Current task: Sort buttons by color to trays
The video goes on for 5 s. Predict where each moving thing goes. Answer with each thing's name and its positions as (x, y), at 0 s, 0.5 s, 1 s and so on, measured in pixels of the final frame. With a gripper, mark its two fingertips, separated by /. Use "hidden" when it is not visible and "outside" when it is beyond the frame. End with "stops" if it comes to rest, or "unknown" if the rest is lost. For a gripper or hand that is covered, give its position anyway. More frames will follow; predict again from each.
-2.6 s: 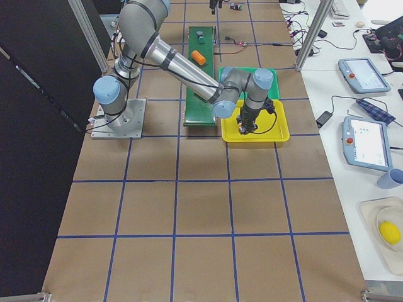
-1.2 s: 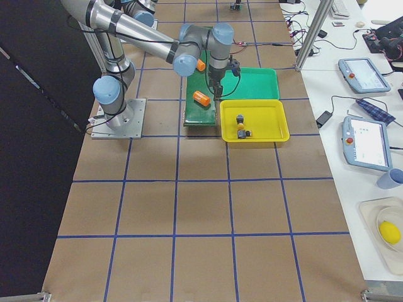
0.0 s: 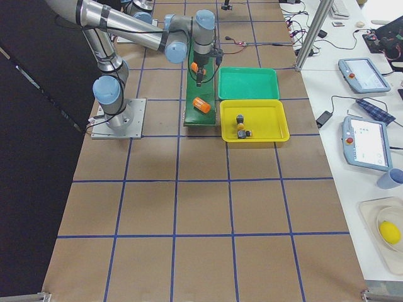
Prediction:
orange cylinder with white print: (201, 105) (201, 107) (201, 110) (202, 112) (204, 113) (206, 114) (207, 115) (208, 116) (208, 118) (208, 132) (206, 151)
plain orange cylinder: (198, 69) (198, 71) (198, 73) (198, 75) (198, 77) (198, 79) (198, 81) (198, 83) (198, 86) (198, 88) (198, 90)
robot's left gripper: (228, 12)/(227, 14) (215, 20)/(215, 23) (201, 38)/(201, 41) (205, 33)/(205, 39) (214, 3)/(215, 9) outside outside outside stops
robot's right gripper: (200, 75)/(199, 86) (202, 76)/(200, 87) (202, 74)/(201, 86) (202, 73)/(201, 86) (199, 74)/(204, 85) (196, 74)/(208, 83) (194, 75)/(211, 79) (194, 76)/(211, 77) (192, 78)/(209, 78) stops

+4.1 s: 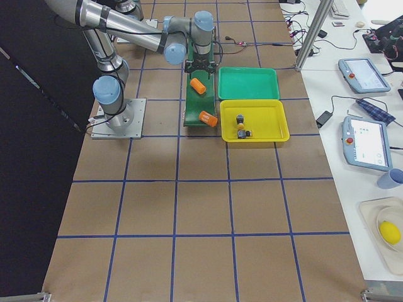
orange cylinder with white print: (208, 118) (207, 137) (206, 156) (210, 170) (215, 183) (218, 190) (221, 198) (223, 203) stops
plain orange cylinder: (198, 86) (198, 88) (198, 90) (198, 92) (198, 95) (197, 97) (197, 99) (197, 102) (197, 104) (197, 107) (197, 110)
green push button: hidden hidden hidden hidden (201, 73) (201, 74) (201, 76) (201, 78) (201, 80) (201, 82) (201, 84)

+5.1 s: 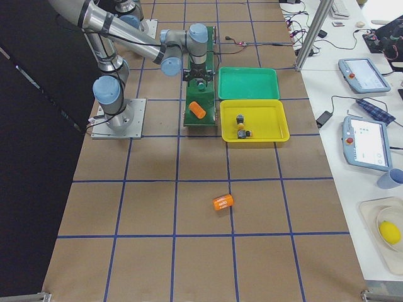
plain orange cylinder: (197, 110) (197, 113) (197, 116) (197, 122) (198, 137) (199, 153) (202, 164) (208, 170) (211, 174) stops
green push button: (201, 85) (201, 86) (200, 88) (203, 88) (216, 86) (229, 85) (235, 85) (233, 89) stops
green push button: hidden hidden hidden hidden hidden hidden (200, 84) (200, 86) (200, 88) (200, 91) (200, 94)
robot's right gripper: (190, 86)/(206, 87) (192, 88)/(208, 89) (195, 90)/(206, 90) (199, 90)/(204, 90) (215, 87)/(221, 87) (232, 86)/(238, 87) (230, 85)/(241, 86) (228, 84)/(244, 86) (229, 85)/(246, 89) (226, 83)/(237, 92) (213, 83)/(218, 95)

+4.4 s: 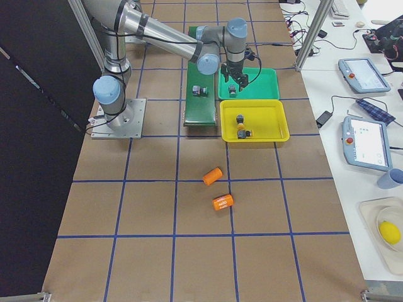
green push button: (200, 91) (200, 93) (200, 96) (200, 98) (201, 98) (201, 99) (208, 96) (232, 85) (247, 90) (255, 92) (255, 92)
robot's right gripper: (228, 83)/(240, 91) (215, 83)/(221, 94) (203, 89)/(204, 102) (198, 92)/(197, 105) (197, 95)/(196, 105) (197, 98)/(196, 103) (207, 91)/(206, 97) (231, 81)/(230, 87) (254, 67)/(254, 73) (256, 62)/(258, 75) (248, 56)/(250, 69)

